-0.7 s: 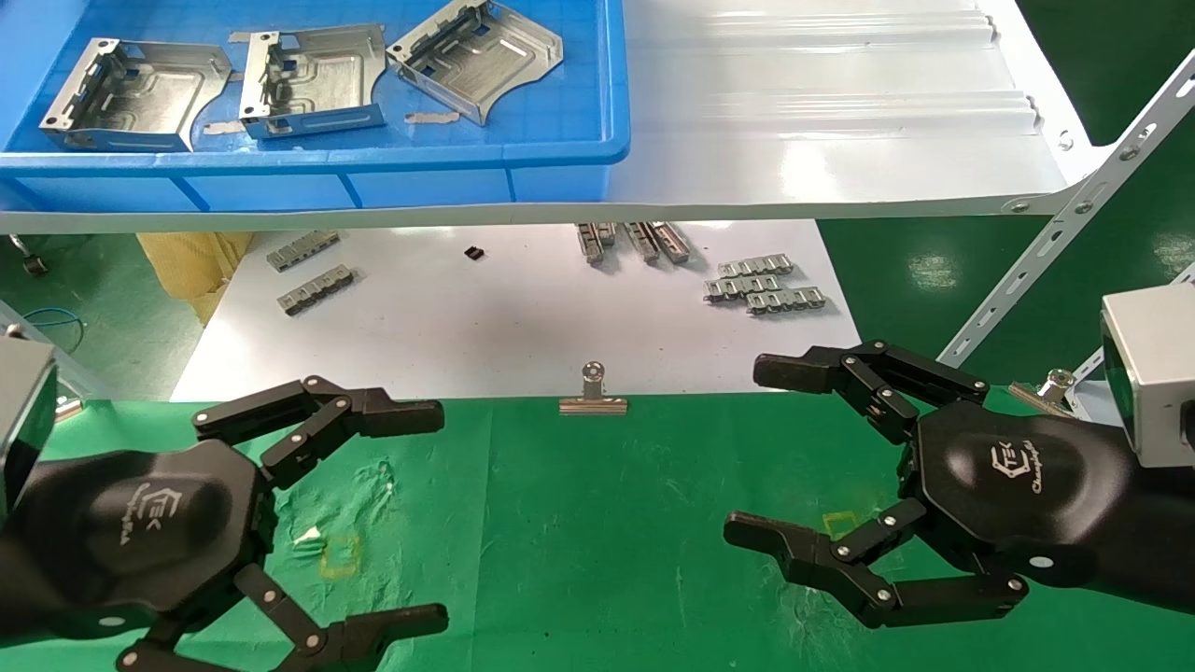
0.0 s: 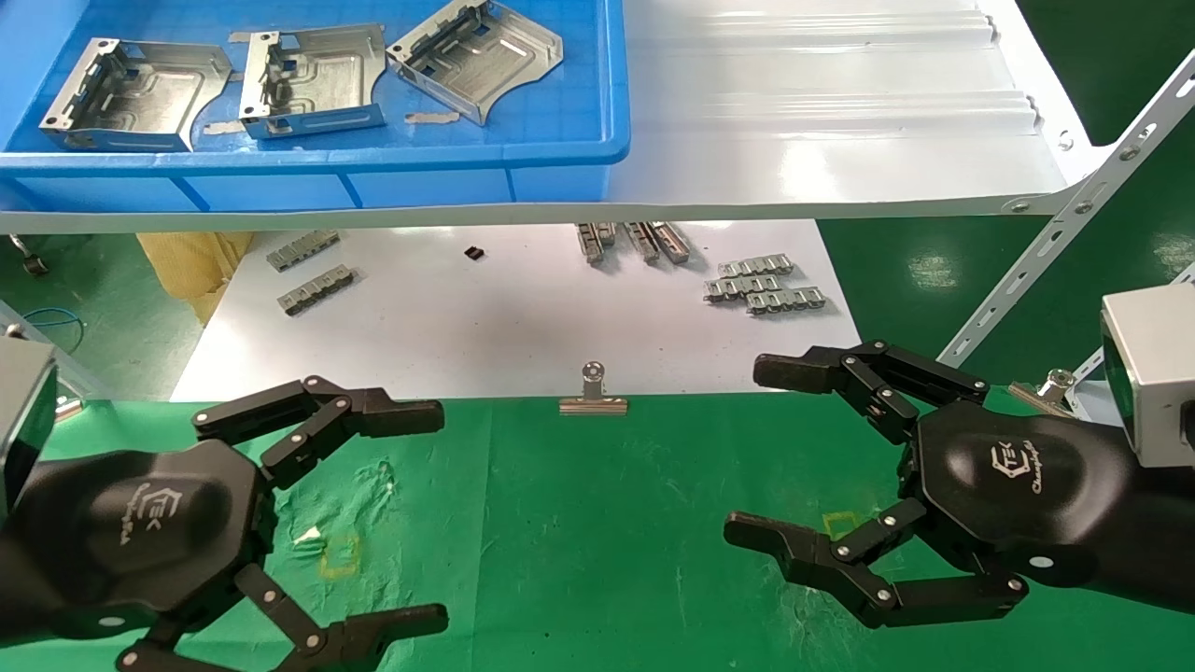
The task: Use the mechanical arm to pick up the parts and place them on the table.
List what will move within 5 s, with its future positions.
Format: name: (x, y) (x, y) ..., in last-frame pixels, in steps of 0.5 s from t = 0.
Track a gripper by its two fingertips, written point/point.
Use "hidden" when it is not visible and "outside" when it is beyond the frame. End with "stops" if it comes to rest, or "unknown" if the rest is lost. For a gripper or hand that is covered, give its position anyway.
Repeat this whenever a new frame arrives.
silver metal bracket: (136, 95) (136, 95) (136, 95) (136, 95) (136, 95) (136, 95) (133, 96) (123, 99) (124, 79) (134, 43) (144, 7)
left gripper: (441, 416)/(446, 618) (402, 228)/(441, 371) (364, 39)/(435, 125) (295, 0)/(329, 15) (179, 0)/(197, 2) (143, 0)/(158, 12) (131, 18)/(142, 38) (138, 59)/(145, 73) (156, 62)/(161, 69) (173, 34)/(178, 38) (191, 6)/(195, 6)
right gripper: (754, 370)/(724, 528) (737, 384)/(714, 503) (721, 398)/(704, 478) (711, 422)/(707, 446) stops

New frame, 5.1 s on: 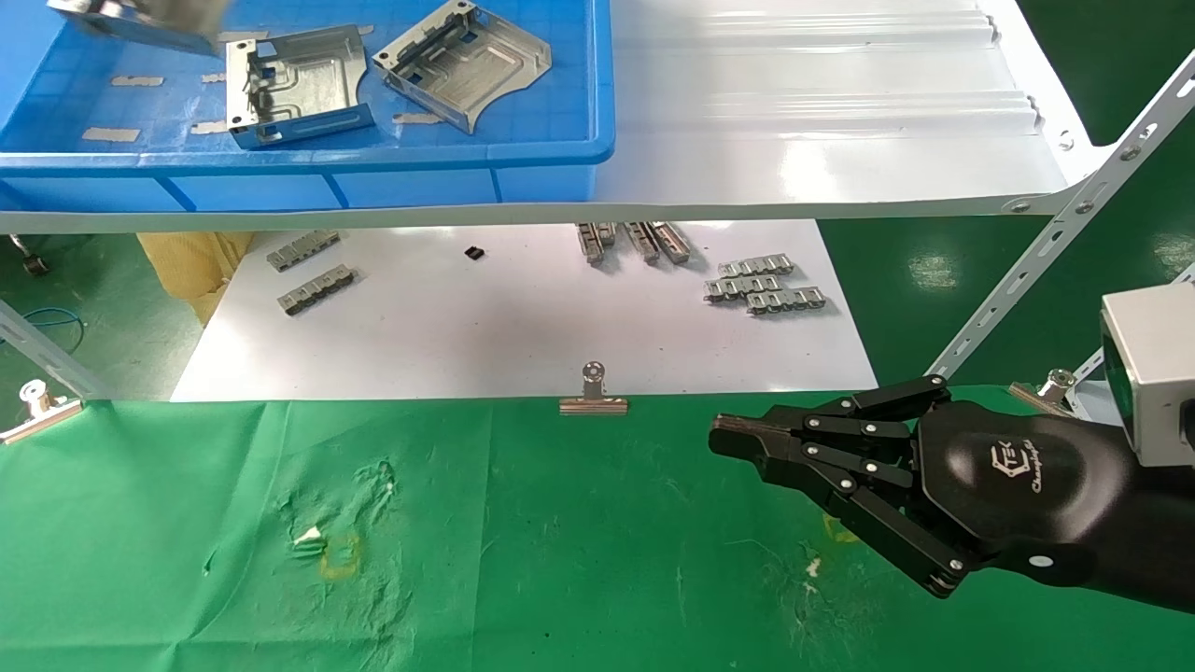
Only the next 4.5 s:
silver metal bracket: (146, 0) (287, 277) (335, 447) (322, 544) (317, 602) (327, 598) stops
left gripper: (194, 0)/(198, 0) (336, 181)/(341, 215) (390, 328)/(393, 371) (385, 452)/(384, 489) (383, 521)/(379, 558) (384, 508)/(377, 552) (409, 448)/(408, 534) (421, 421)/(423, 550) (429, 411)/(434, 566) (437, 409)/(443, 579)
right gripper: (713, 426)/(710, 441) (713, 426)/(710, 441) (713, 426)/(710, 441) (713, 426)/(710, 441) (713, 426)/(710, 441) (713, 426)/(710, 441) (713, 426)/(710, 441) (714, 416)/(706, 453) (726, 394)/(707, 484) (745, 376)/(717, 515)

